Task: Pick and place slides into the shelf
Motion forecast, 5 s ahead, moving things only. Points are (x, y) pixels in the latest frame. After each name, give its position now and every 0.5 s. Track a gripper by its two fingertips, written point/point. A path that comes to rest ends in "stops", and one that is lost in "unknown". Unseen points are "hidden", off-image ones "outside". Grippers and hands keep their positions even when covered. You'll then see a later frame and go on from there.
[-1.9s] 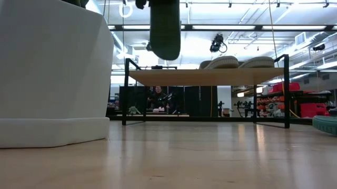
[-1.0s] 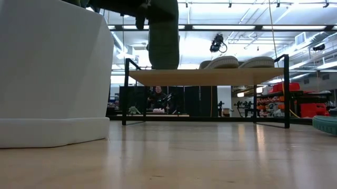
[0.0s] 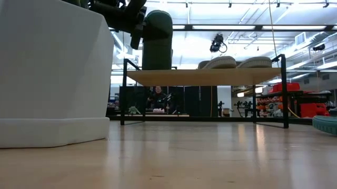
teal slide sandal: (157, 45) (156, 48) (157, 48) (157, 48) (157, 51) (158, 61) (158, 62) (157, 61) stops
robot's left gripper: (168, 37)/(169, 38) (165, 41)/(168, 44) (166, 47)/(168, 40) (166, 48)/(167, 40) (166, 45)/(166, 49) (169, 36)/(168, 40) (171, 24)/(174, 18) (173, 16)/outside outside outside (127, 0)/outside
robot's right gripper: outside outside outside outside outside outside outside outside/(222, 8) (198, 34)/(200, 38) (182, 46)/(183, 47) (173, 62)/(173, 62)

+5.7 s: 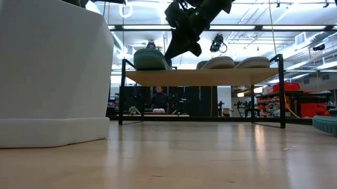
robot's left gripper: (124, 5)/outside (124, 6)/outside (124, 6)/outside (124, 6)/outside (125, 6)/outside (125, 6)/outside (127, 7)/(129, 0) (128, 6)/outside (128, 6)/outside (128, 6)/outside (134, 10)/(136, 2)
robot's right gripper: (166, 58)/(166, 58) (170, 62)/(170, 62) (172, 65)/(173, 65) (172, 65)/(172, 65) (169, 61)/(169, 61) (170, 62)/(171, 63) (171, 63)/(173, 66) (173, 66)/(174, 67) (171, 64)/(172, 65) (190, 46)/(192, 50) (267, 10)/(264, 18)

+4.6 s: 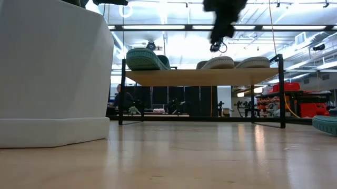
teal slide sandal: (335, 123) (335, 123) (335, 123) (335, 123) (335, 123) (335, 123) (330, 107) (318, 68) (306, 30) (266, 5) (205, 6)
robot's left gripper: (129, 6)/outside (137, 10)/(139, 3) (140, 11)/(142, 3) (140, 10)/(142, 2) stops
robot's right gripper: (208, 39)/(209, 44) (292, 5)/(287, 14) outside outside outside outside outside outside outside outside (211, 3)/(211, 3)

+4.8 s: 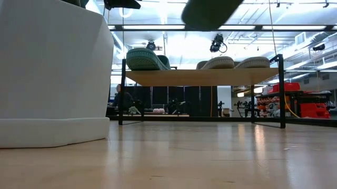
teal slide sandal: (216, 3) (189, 11) (184, 31) (179, 51) (184, 54) (187, 54) (187, 54) (187, 55) (188, 57) (188, 59) (186, 60)
robot's right gripper: outside (195, 10)/(196, 11) (186, 31)/(186, 31) (188, 50)/(188, 50) (195, 54)/(195, 54) (197, 53)/(198, 53) (197, 51)/(197, 51) (195, 49)/(195, 49) (198, 58)/(198, 58) (199, 60)/(199, 60) (191, 58)/(194, 56)

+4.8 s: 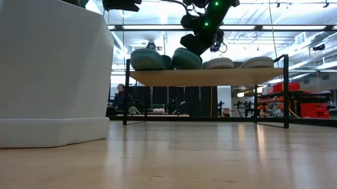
robot's left gripper: (140, 13)/(143, 6) (140, 13)/(143, 6) (140, 13)/(143, 6) (139, 16)/(144, 10) (138, 20)/(143, 15) (140, 16)/(145, 10) (139, 16)/(145, 9) (139, 16)/(145, 9) (139, 16)/(145, 9) (139, 18)/(144, 12) (137, 20)/(142, 15)
robot's right gripper: (194, 59)/(195, 58) (193, 48)/(197, 46) (195, 29)/(199, 34) (191, 57)/(194, 62) (184, 58)/(186, 66) (184, 56)/(184, 64) (182, 61)/(183, 68) (179, 66)/(179, 73) (178, 65)/(178, 68) stops

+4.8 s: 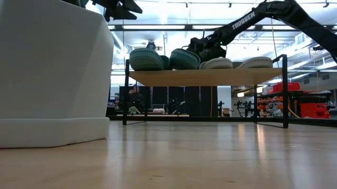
teal slide sandal: (185, 60) (185, 60) (185, 60) (182, 55) (188, 51) (189, 56) (188, 57) (186, 58) stops
robot's right gripper: (180, 65)/(180, 66) (180, 67)/(180, 69) (179, 65)/(180, 66) (179, 47)/(179, 49) (182, 44)/(182, 46) (183, 50)/(184, 52) (182, 56)/(183, 58) (179, 59)/(182, 64) (179, 65)/(183, 70) (174, 62)/(180, 70) (179, 53)/(184, 60)

